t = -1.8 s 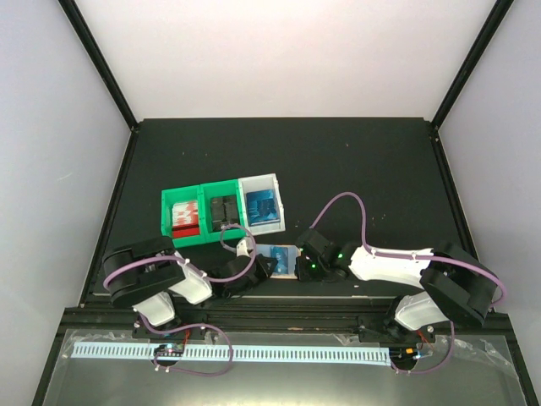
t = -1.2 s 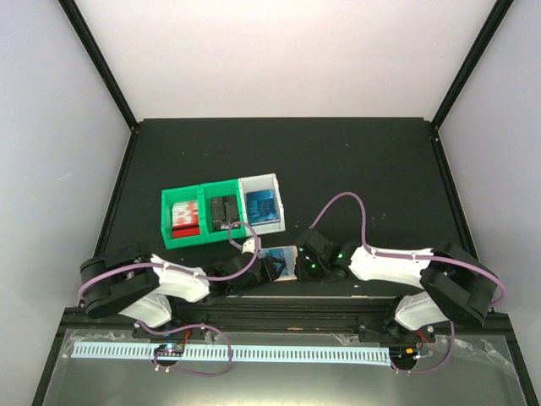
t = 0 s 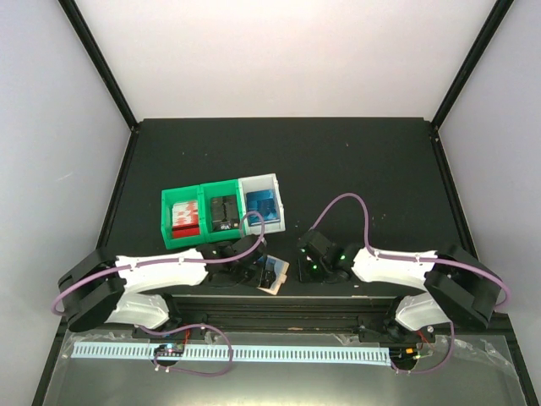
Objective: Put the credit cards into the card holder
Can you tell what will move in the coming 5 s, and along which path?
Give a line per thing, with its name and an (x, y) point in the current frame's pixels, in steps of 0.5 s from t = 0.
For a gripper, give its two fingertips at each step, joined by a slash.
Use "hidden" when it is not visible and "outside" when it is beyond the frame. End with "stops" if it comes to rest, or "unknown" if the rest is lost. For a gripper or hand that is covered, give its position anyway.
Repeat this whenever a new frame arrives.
tan card holder with clear sleeves: (262, 271) (263, 272) (264, 272) (264, 273) (266, 272) (267, 272) (268, 272) (269, 272) (270, 271) stops
blue credit card: (271, 273) (272, 274) (273, 276) (274, 275) (273, 273) hidden hidden hidden hidden (286, 270) (286, 270)
left gripper: (276, 273)/(275, 278) (276, 272)/(275, 277) (277, 271)/(276, 276) (279, 271)/(278, 274) (249, 266)/(249, 270) (246, 266)/(246, 269) (244, 265)/(244, 269) (242, 264)/(242, 268) (248, 256)/(248, 260) (271, 232)/(270, 236) (282, 223)/(280, 228)
right gripper: (300, 268)/(300, 274) (295, 270)/(295, 276) (289, 271)/(290, 277) (292, 270)/(292, 276) (267, 267)/(269, 273) (258, 268)/(259, 274) (250, 270)/(250, 276) (241, 271)/(242, 277) (249, 267)/(248, 273) (285, 252)/(284, 259) (307, 248)/(306, 255)

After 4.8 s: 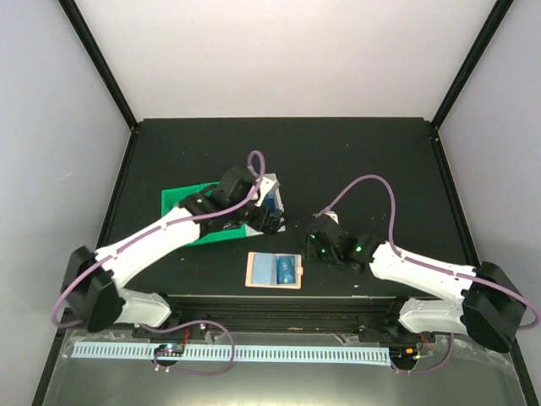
blue credit card: (261, 206) hidden hidden hidden hidden hidden hidden hidden (265, 222) stops
left gripper: (285, 220)/(282, 225) (278, 227)/(274, 232) (272, 233)/(268, 239) (271, 233)/(267, 239) (270, 232)/(266, 237) (268, 230)/(264, 236) (266, 228)/(263, 234) (265, 227)/(263, 232) (264, 223)/(262, 228) (265, 223)/(262, 229) (269, 231)/(266, 237)
right gripper: (305, 248)/(304, 255) (311, 250)/(310, 256) stops

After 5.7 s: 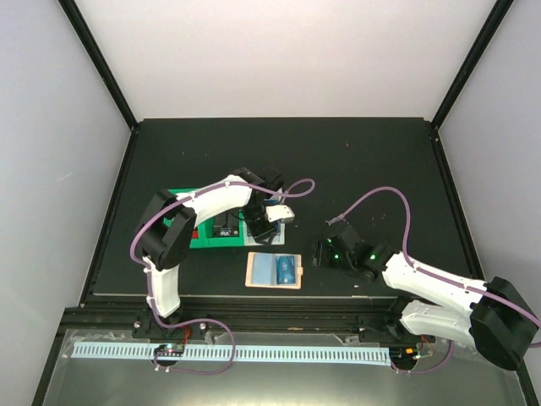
green and white card bins: (224, 217) (224, 219) (225, 221) (226, 224) (226, 224) (224, 223) (217, 219) (208, 207) stops
blue credit card: hidden hidden hidden (265, 221) (253, 208) (236, 209) (232, 211) (227, 211) (250, 211) (258, 209) (262, 216)
left gripper: (269, 238)/(266, 243) (266, 235)/(264, 241) (265, 232)/(262, 238) (262, 225)/(260, 231) (253, 212)/(251, 215) (236, 211)/(235, 213) (233, 211)/(232, 213) (228, 210)/(228, 212) (251, 209)/(251, 211) (258, 207)/(258, 209) (256, 213)/(256, 216)
right gripper: (314, 253)/(314, 260) (314, 253)/(313, 260) (314, 253)/(313, 259) (310, 253)/(310, 259) (291, 256)/(292, 263) (272, 260)/(275, 267) (258, 251)/(261, 257) (255, 229)/(257, 236) (269, 219)/(275, 225) (269, 216)/(271, 219) (270, 221)/(271, 224)

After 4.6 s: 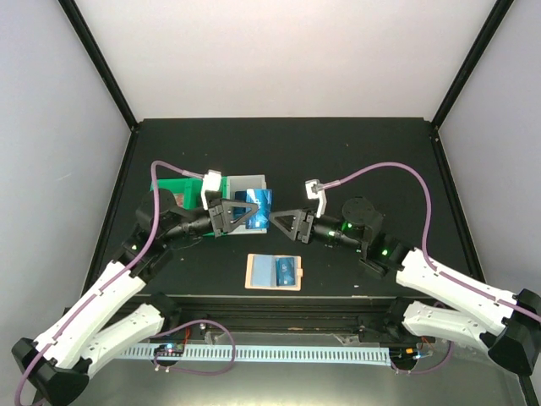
blue credit card: (259, 209) (263, 216) (266, 224) (274, 237) (289, 266) (282, 269) (278, 273) (274, 273) (279, 271) (276, 271) (271, 270)
left gripper: (258, 206)/(258, 209) (256, 214)/(256, 217) (254, 222)/(254, 226) (253, 234)/(253, 238) (252, 259)/(252, 261) (252, 268)/(252, 270) stops
right gripper: (269, 216)/(270, 219) (270, 221)/(271, 224) (272, 227)/(272, 230) (276, 238)/(276, 240) (290, 266)/(290, 268) (282, 268)/(282, 271) (279, 272)/(279, 275) (275, 271)/(275, 274) (280, 271)/(280, 273) (278, 270)/(278, 272) (272, 269)/(272, 272)

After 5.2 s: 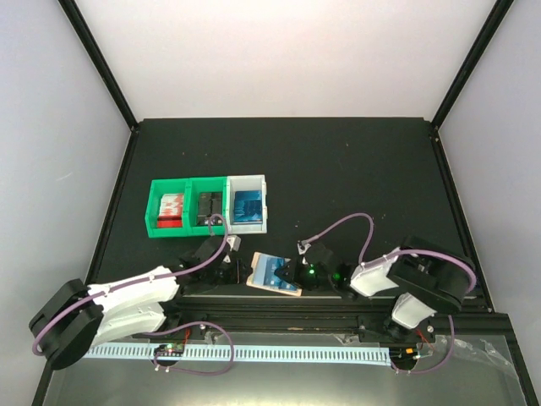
left gripper: (253, 269)/(253, 271) (259, 269)/(259, 271) (260, 272)/(260, 275) (261, 274)/(261, 277) (262, 271)/(262, 274) (263, 272)/(263, 274) (263, 272)/(263, 275) (265, 273)/(265, 276) (266, 273)/(266, 276) (267, 273)/(267, 276) (272, 271)/(272, 274)

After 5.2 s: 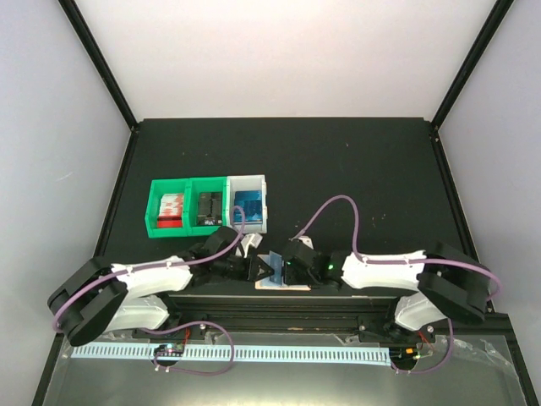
blue credit card: (276, 268) (285, 267) (292, 270) stops
left gripper: (274, 271)/(274, 273) (290, 273)/(290, 276) (302, 256)/(300, 262) (290, 223)/(284, 230) (267, 218)/(261, 224) (252, 232)/(247, 237) (249, 232)/(245, 237) stops
right gripper: (283, 273)/(284, 277) (310, 270)/(310, 274) (323, 272)/(323, 277) (319, 266)/(319, 272) (312, 261)/(312, 266) (303, 261)/(303, 265) stops

